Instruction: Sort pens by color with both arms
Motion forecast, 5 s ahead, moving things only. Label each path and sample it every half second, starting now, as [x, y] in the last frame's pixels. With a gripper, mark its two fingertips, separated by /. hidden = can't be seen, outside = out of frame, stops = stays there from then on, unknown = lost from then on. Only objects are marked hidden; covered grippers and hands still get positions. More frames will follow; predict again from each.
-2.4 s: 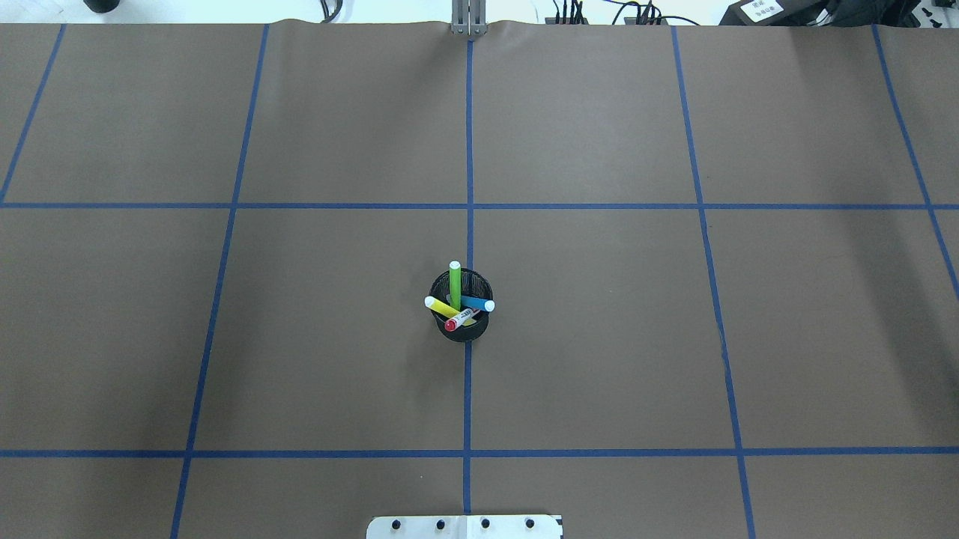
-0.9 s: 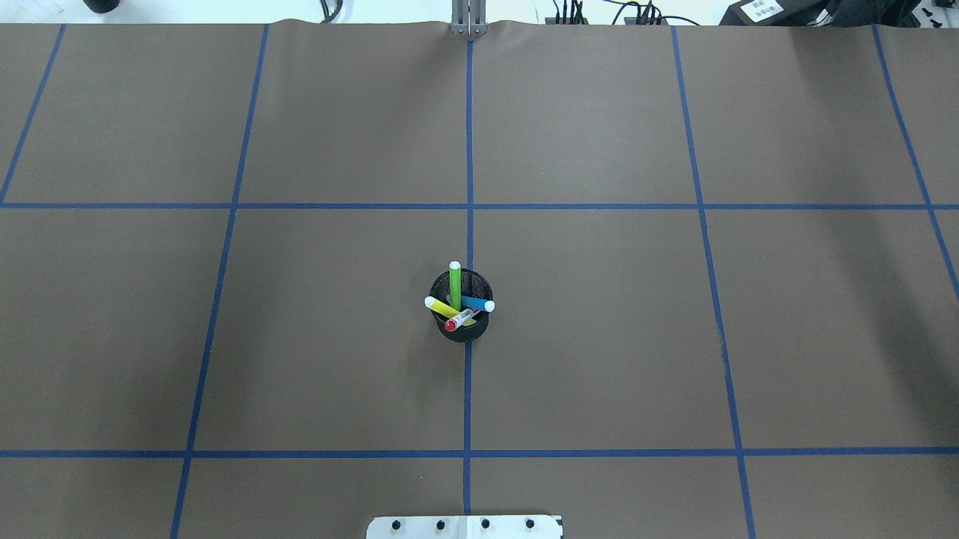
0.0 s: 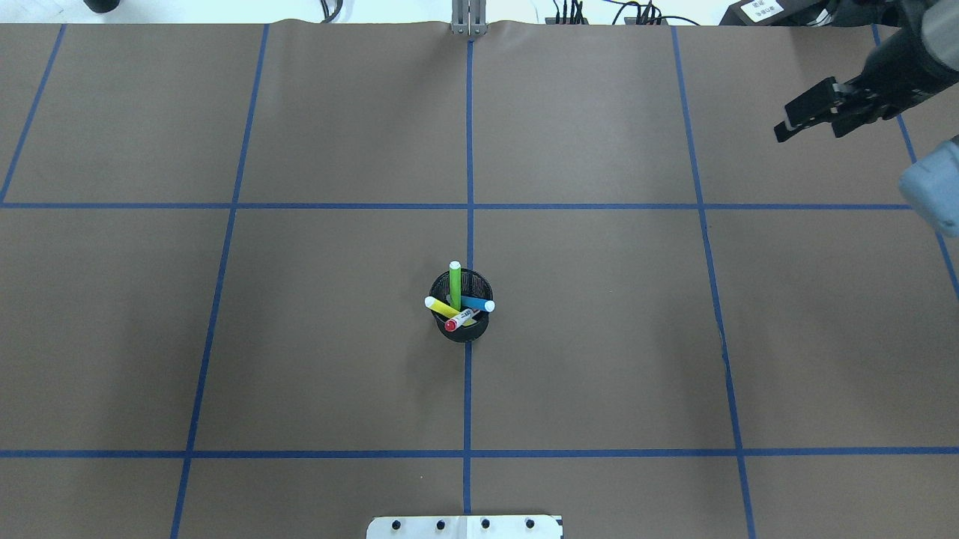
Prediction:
blue marker: [470, 302] [470, 302] [470, 302] [470, 302] [470, 302] [470, 302] [470, 302] [470, 302] [469, 300] [474, 278] [489, 237]
robot's right gripper: [776, 138]/[829, 133] [638, 193]/[697, 198] [549, 253]/[608, 253] [495, 266]/[544, 265] [474, 285]/[518, 284] [465, 297]/[502, 296] [471, 299]/[499, 298] [474, 303]/[495, 302] [475, 303]/[487, 302] [479, 285]/[492, 285] [494, 233]/[508, 234]

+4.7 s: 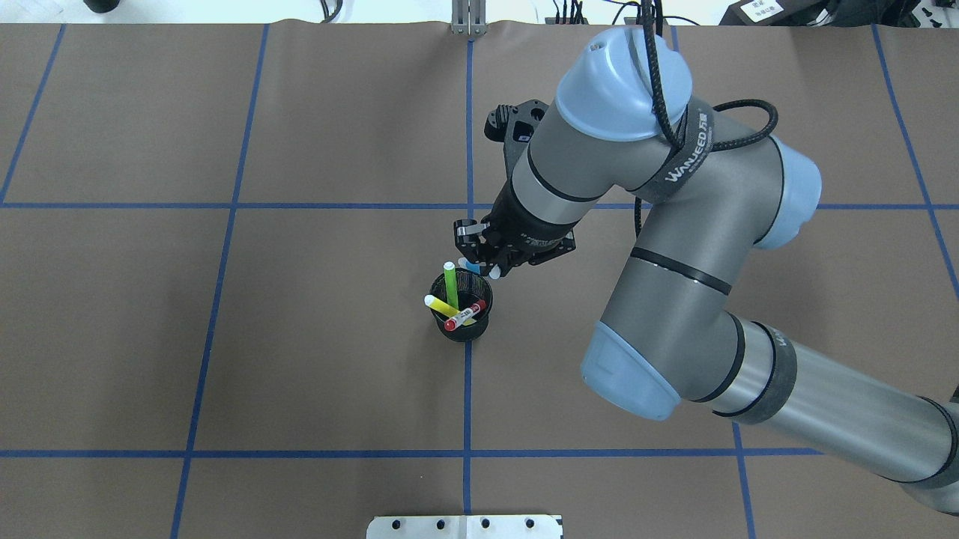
blue marker: [477, 268] [497, 219] [517, 169] [537, 120] [526, 124] [510, 135] [494, 147] [485, 150] stops
robot's left gripper: outside outside outside outside outside outside outside/[54, 126] [170, 140]/[229, 137] [332, 204]/[396, 195] [425, 243]/[487, 236] [446, 295]/[486, 292]
robot's right gripper: [483, 270]/[497, 270] [503, 206]/[517, 207] [511, 146]/[523, 148] [532, 132]/[542, 133] [534, 147]/[545, 148] [517, 144]/[555, 149] [513, 138]/[564, 146] [536, 140]/[589, 148] [562, 144]/[615, 152] [573, 143]/[627, 151] [574, 143]/[627, 151]

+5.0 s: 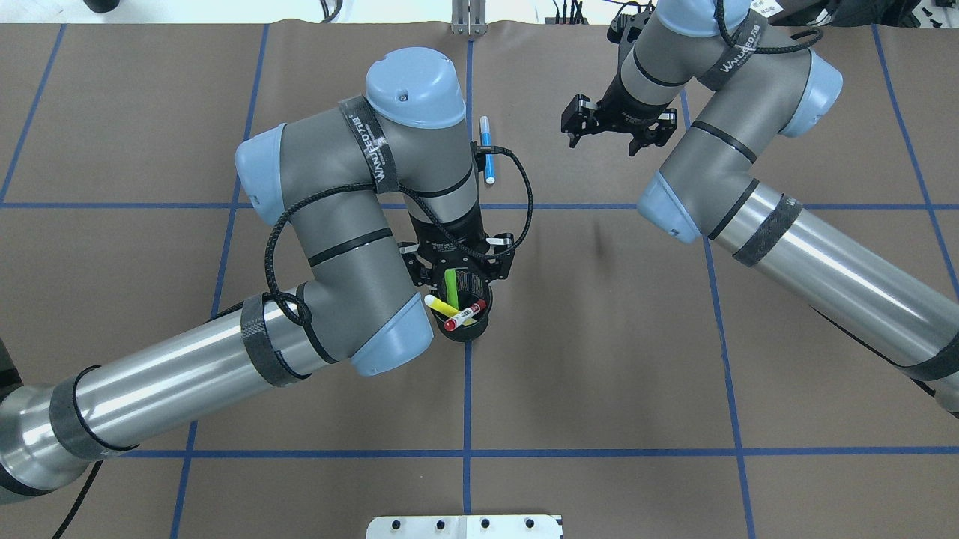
white marker with red cap: [465, 316] [465, 316] [465, 316] [460, 315] [454, 314] [461, 313] [457, 300] [443, 261] [431, 185] [424, 135] [431, 116]
robot's left gripper: [446, 293]/[486, 290] [444, 311]/[483, 309] [441, 319]/[478, 317] [444, 327]/[472, 326] [451, 329]/[462, 328] [457, 328]/[470, 328] [461, 325]/[474, 324] [446, 277]/[460, 275] [434, 197]/[447, 194] [419, 142]/[430, 138] [436, 120]/[445, 117]

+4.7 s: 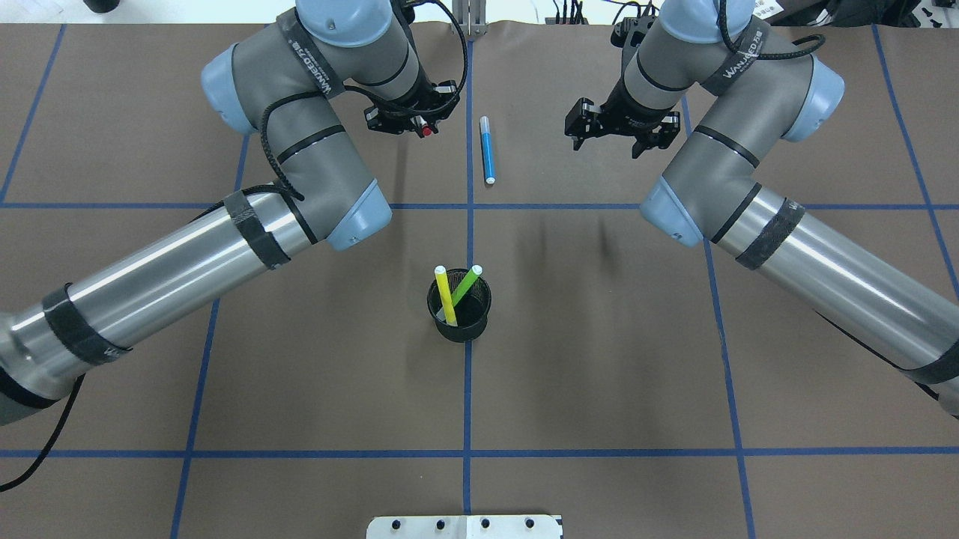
white marker with red cap: [421, 120] [437, 113] [455, 118] [468, 129] [471, 139] stops
robot's left gripper: [423, 132]/[433, 128] [439, 120]/[448, 118] [453, 140]/[463, 139] [463, 149]/[472, 149] [456, 151]/[478, 149] [448, 143]/[496, 138] [395, 132]/[451, 125] [284, 128]/[343, 132] [236, 125]/[293, 136] stops
robot's right gripper: [577, 145]/[631, 153] [578, 147]/[632, 154] [579, 147]/[632, 155] [579, 148]/[633, 155] [579, 148]/[633, 155] [573, 143]/[627, 151] [555, 138]/[610, 150] [520, 160]/[578, 180] [469, 220]/[525, 243] [451, 248]/[496, 264] [457, 255]/[486, 265]

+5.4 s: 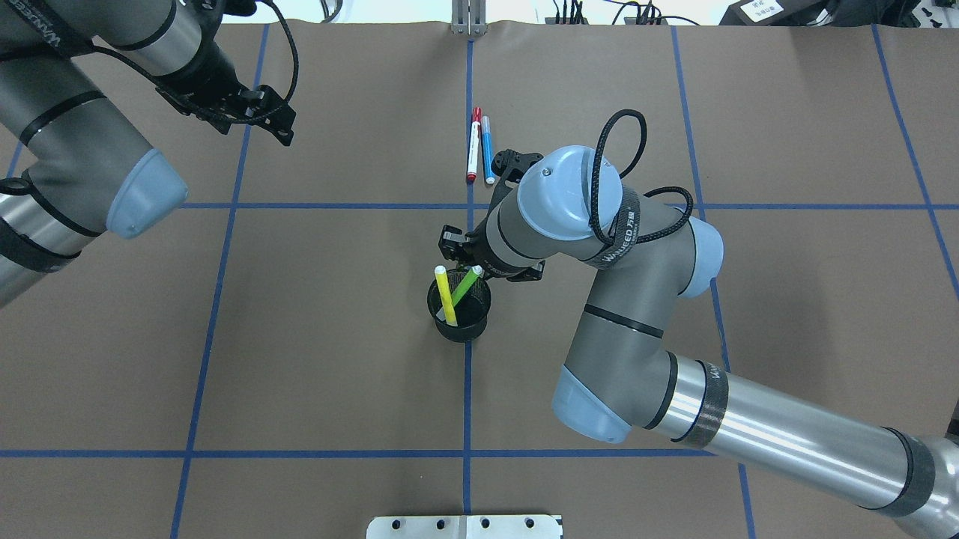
green marker: [460, 292] [458, 292] [455, 290] [460, 263] [475, 199] [484, 156] hidden hidden hidden hidden hidden
robot's left gripper: [231, 129]/[288, 140] [232, 129]/[288, 140] [232, 129]/[288, 140] [232, 129]/[289, 140] [232, 130]/[289, 140] [233, 129]/[289, 140] [222, 129]/[277, 144] [195, 124]/[247, 142] stops
robot's right gripper: [460, 263]/[484, 271] [461, 268]/[479, 274] [463, 266]/[474, 270] [468, 245]/[481, 249] [488, 170]/[501, 175] [492, 110]/[505, 116] [463, 91]/[475, 97] [448, 79]/[458, 84] [453, 90]/[463, 95] [442, 110]/[452, 114] [435, 110]/[454, 117]

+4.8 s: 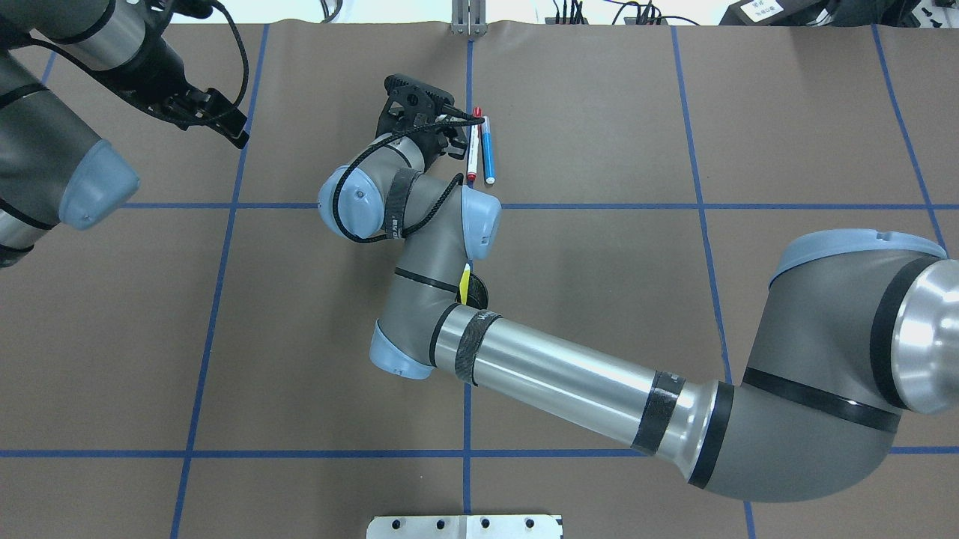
robot's left gripper: [191, 125]/[243, 143] [192, 126]/[244, 144] [192, 127]/[244, 144] [205, 127]/[262, 135] [259, 145]/[319, 141] [331, 185]/[397, 179] [411, 212]/[476, 205] [434, 240]/[495, 237] [447, 249]/[481, 248] stops
robot's right gripper: [439, 111]/[451, 116] [416, 106]/[461, 123] [399, 97]/[451, 114] [426, 88]/[480, 101] [486, 86]/[541, 97] [565, 85]/[622, 92] [592, 86]/[648, 92] stops

